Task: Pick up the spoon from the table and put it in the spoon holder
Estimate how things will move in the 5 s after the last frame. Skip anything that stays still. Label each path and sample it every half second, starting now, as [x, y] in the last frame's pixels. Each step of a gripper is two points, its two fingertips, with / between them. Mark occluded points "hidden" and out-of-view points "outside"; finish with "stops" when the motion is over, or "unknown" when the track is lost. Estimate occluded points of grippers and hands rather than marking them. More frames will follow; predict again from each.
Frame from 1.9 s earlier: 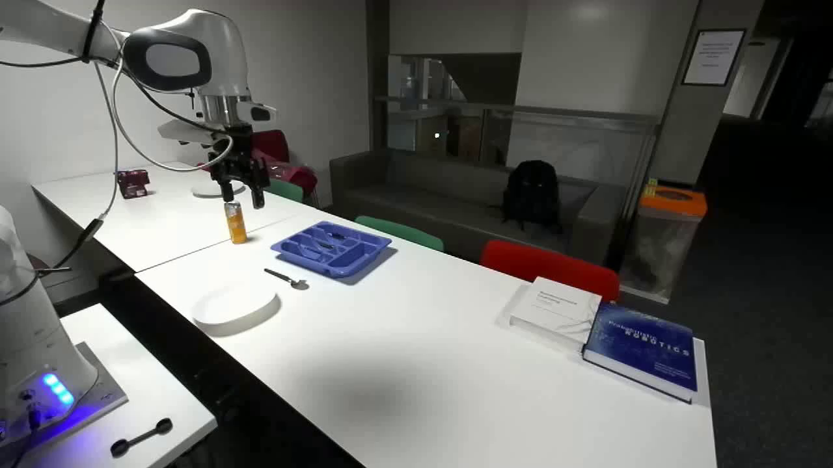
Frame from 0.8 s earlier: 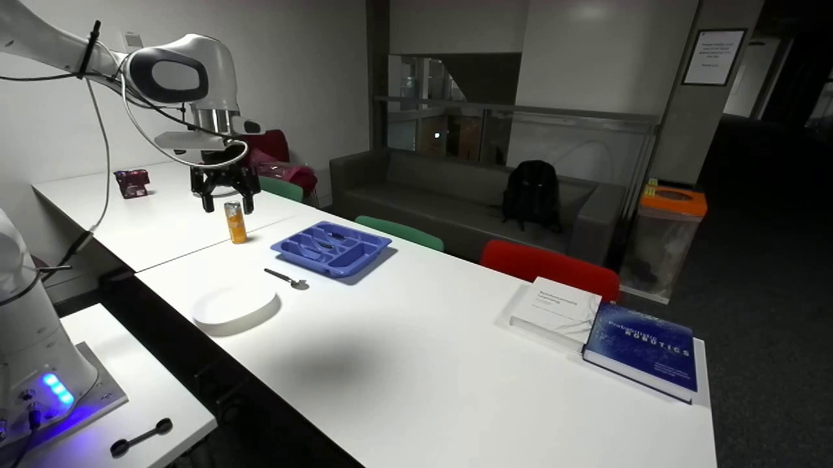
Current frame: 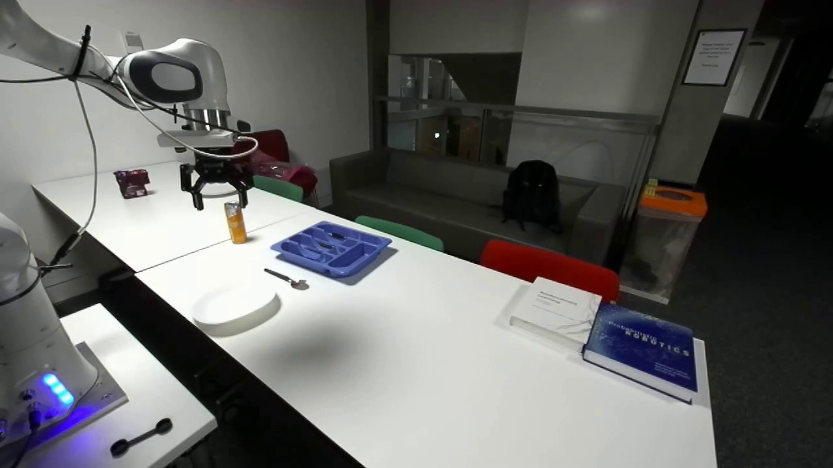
gripper: [244, 209]/[205, 211] [240, 207]/[199, 212] [230, 205]/[194, 211] [233, 202]/[198, 209] [251, 199]/[221, 211] [263, 221]/[234, 229] [265, 220]/[239, 226] [268, 218]/[242, 224] [285, 218]/[260, 224] [285, 237]/[260, 241] [288, 251]/[264, 256]

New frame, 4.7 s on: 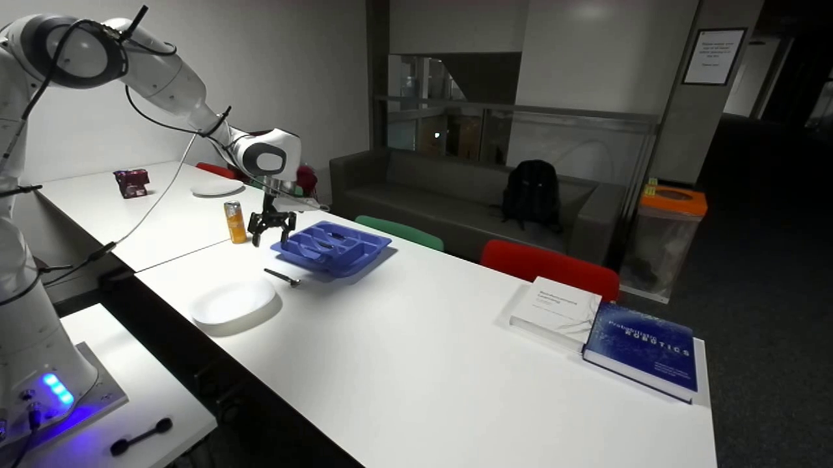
gripper: [283, 244]/[258, 247] [289, 252]/[265, 259] [287, 257]/[262, 263] [282, 259]/[263, 265] [280, 262]/[263, 267] [280, 264]/[263, 269] [280, 270]/[265, 274] [283, 271]/[268, 276] [285, 272]/[271, 276] stops

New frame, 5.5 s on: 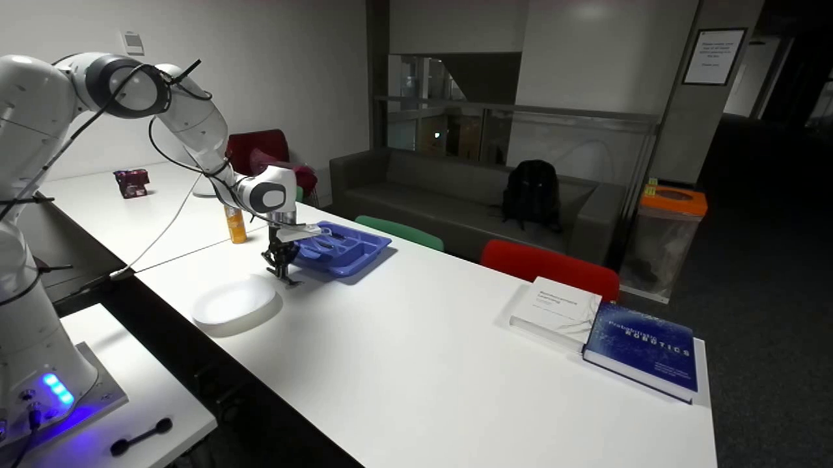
metal spoon with dark handle: [285, 278] [285, 275] [280, 260] [276, 237] [283, 222] [296, 219] [303, 213] [305, 214] [310, 217] [316, 226] [318, 230]
gripper: [284, 277]/[281, 278] [285, 275]/[282, 276] [282, 261]/[278, 262] [271, 235]/[268, 236] [282, 222]/[279, 223] [296, 221]/[294, 222] [303, 214]/[301, 215] [304, 215]/[302, 216] [309, 216]/[306, 217] [315, 225]/[313, 226] [317, 230]/[314, 231]

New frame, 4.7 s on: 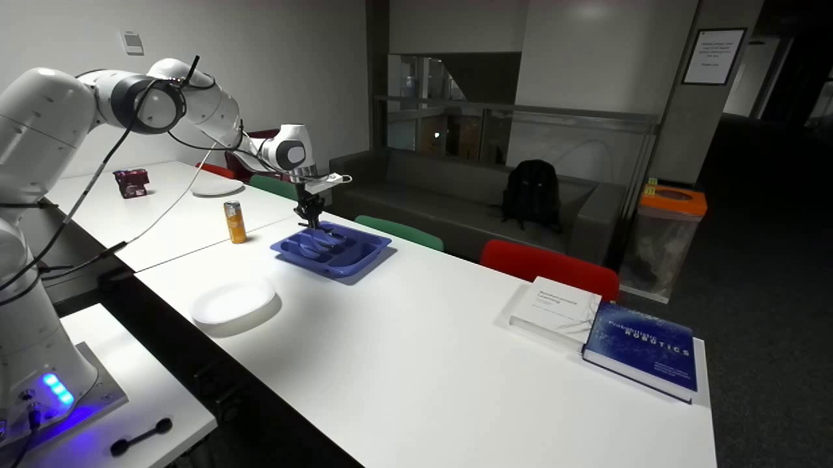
metal spoon with dark handle: [318, 229] [318, 231] [316, 242] stops
gripper: [317, 228]/[315, 229] [317, 230]/[314, 232] [315, 241]/[313, 242] [314, 244]/[312, 245] [313, 244]/[311, 245] [316, 244]/[311, 246] [321, 238]/[306, 245] [321, 213]/[304, 222] [311, 205]/[290, 212] [286, 208]/[261, 214] [272, 212]/[246, 220]

